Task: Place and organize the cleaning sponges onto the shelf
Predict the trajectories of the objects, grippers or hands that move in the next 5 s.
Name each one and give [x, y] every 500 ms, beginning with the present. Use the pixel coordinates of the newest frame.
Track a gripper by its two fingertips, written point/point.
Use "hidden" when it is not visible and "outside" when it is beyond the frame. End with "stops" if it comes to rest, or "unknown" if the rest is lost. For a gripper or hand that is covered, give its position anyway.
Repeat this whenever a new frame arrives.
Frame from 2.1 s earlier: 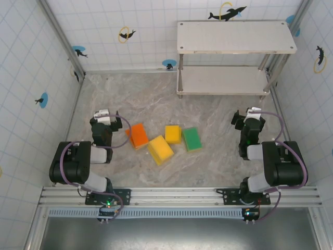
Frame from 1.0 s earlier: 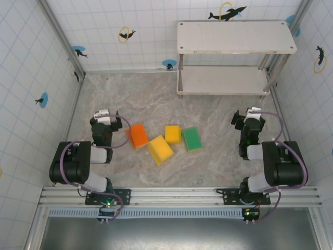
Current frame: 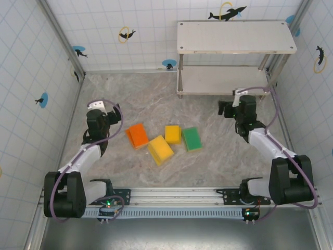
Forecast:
small yellow sponge: [172, 134] [172, 134] [172, 134] [172, 134] [172, 134] [172, 134] [172, 134] [172, 134] [173, 132] [183, 124] [208, 111]
robot's left gripper: [101, 109]/[118, 105] [105, 117]/[121, 111] [108, 119]/[123, 112] [109, 119]/[124, 113] stops
robot's right gripper: [219, 102]/[238, 102] [190, 127]/[206, 122] [182, 131]/[199, 127] [163, 125]/[180, 122] [163, 130]/[181, 127] [165, 132]/[183, 130] [165, 133]/[181, 131] [166, 135]/[179, 132] [168, 131]/[178, 129] [176, 120]/[185, 119] [201, 110]/[211, 109]

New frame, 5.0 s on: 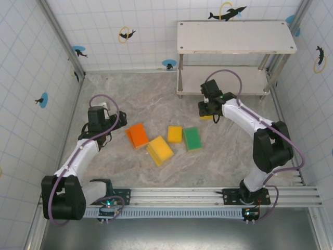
small yellow sponge: [208, 111] [216, 118] [231, 111] [250, 101] [253, 93] [254, 91] [255, 87] [255, 84] stops
robot's left gripper: [109, 121]/[125, 115] [109, 121]/[125, 115] [110, 120]/[125, 114] [110, 120]/[125, 114] [110, 120]/[125, 114] [111, 120]/[125, 113] [112, 119]/[127, 112] [113, 114]/[127, 107] [114, 113]/[128, 107] stops
robot's right gripper: [201, 110]/[211, 109] [210, 118]/[220, 117] [225, 109]/[235, 109] [245, 99]/[255, 101] [247, 92]/[257, 93] [248, 89]/[258, 90] [250, 86]/[259, 87] [250, 82]/[260, 83] [249, 80]/[259, 81] stops

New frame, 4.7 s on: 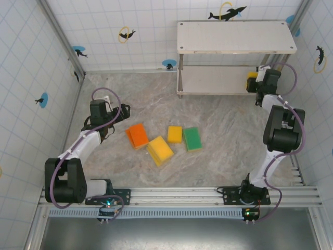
robot's left gripper: [115, 113]/[129, 107] [116, 114]/[130, 108] [116, 114]/[130, 108] [117, 113]/[131, 107] [117, 112]/[131, 107] [118, 113]/[131, 107] [118, 112]/[132, 107] [119, 112]/[132, 107] [119, 112]/[133, 107] [120, 111]/[134, 106] [121, 109]/[134, 104]
robot's right gripper: [248, 79]/[258, 80] [248, 82]/[257, 82] [250, 81]/[259, 80] [249, 81]/[258, 80] [248, 82]/[258, 80] [247, 82]/[259, 81] [246, 82]/[260, 81] [245, 81]/[260, 80] [244, 79]/[262, 77] [238, 81]/[257, 77] [215, 92]/[234, 87]

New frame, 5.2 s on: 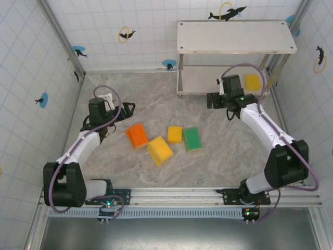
robot's right gripper: [208, 99]/[227, 98] [185, 113]/[203, 113] [177, 121]/[195, 122] [166, 129]/[184, 131] [165, 133]/[183, 135] [166, 136]/[183, 138] [166, 135]/[183, 137] [165, 136]/[181, 138] [167, 138]/[183, 140] [166, 138]/[181, 140] [169, 139]/[182, 139]

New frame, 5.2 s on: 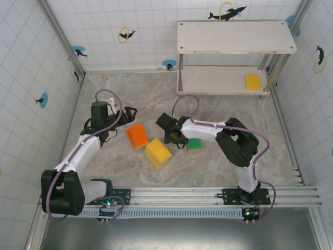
small yellow sponge: [175, 134] [176, 129] [186, 115] [208, 105] [228, 97] [237, 89] [237, 88] [236, 87] [236, 86] [238, 85] [238, 84]
robot's right gripper: [170, 138]/[181, 139] [171, 136]/[182, 135] [176, 120]/[187, 119] [204, 111]/[215, 112] [223, 102]/[234, 102] [233, 95]/[244, 95] [234, 93]/[245, 92] [234, 92]/[244, 91] [235, 91]/[245, 90] [236, 89]/[246, 88] [234, 87]/[244, 87]

